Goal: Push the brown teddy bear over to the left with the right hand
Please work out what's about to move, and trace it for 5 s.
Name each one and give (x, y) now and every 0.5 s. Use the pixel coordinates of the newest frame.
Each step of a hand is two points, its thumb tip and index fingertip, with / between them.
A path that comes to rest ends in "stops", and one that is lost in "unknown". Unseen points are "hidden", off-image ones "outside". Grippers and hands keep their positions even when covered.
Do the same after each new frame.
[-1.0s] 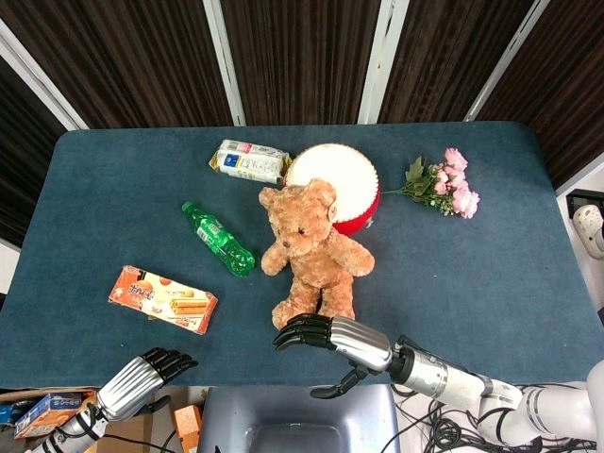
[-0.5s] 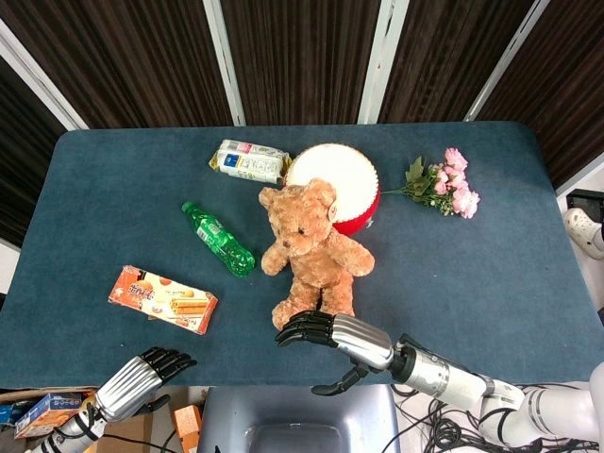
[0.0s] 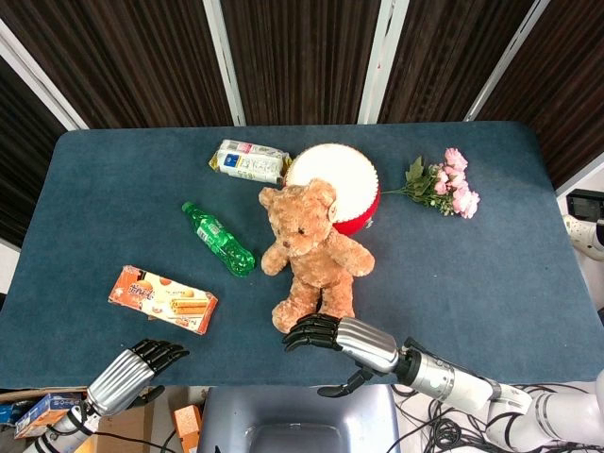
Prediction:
left robot hand: (164, 387)/(190, 353) (121, 351)/(134, 313) (104, 337)/(112, 300) (108, 339)/(117, 303) (114, 341)/(123, 306) stops
right robot hand: (318, 392)/(285, 350) (350, 365)/(330, 333) (382, 319)/(374, 297) (396, 282)/(392, 262) (382, 274)/(380, 250) (366, 276)/(362, 251) (361, 276)/(356, 252) (362, 273)/(361, 252) (369, 270)/(368, 253) stops

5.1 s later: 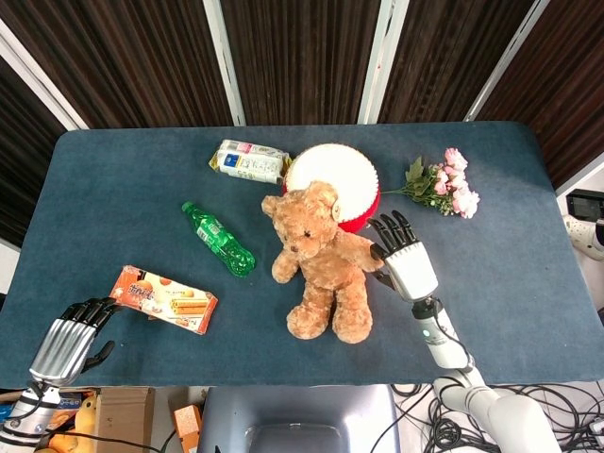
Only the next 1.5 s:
right robot hand: (373, 271)/(372, 255) (374, 269)/(374, 252) (375, 270)/(375, 242) (375, 276)/(371, 228)

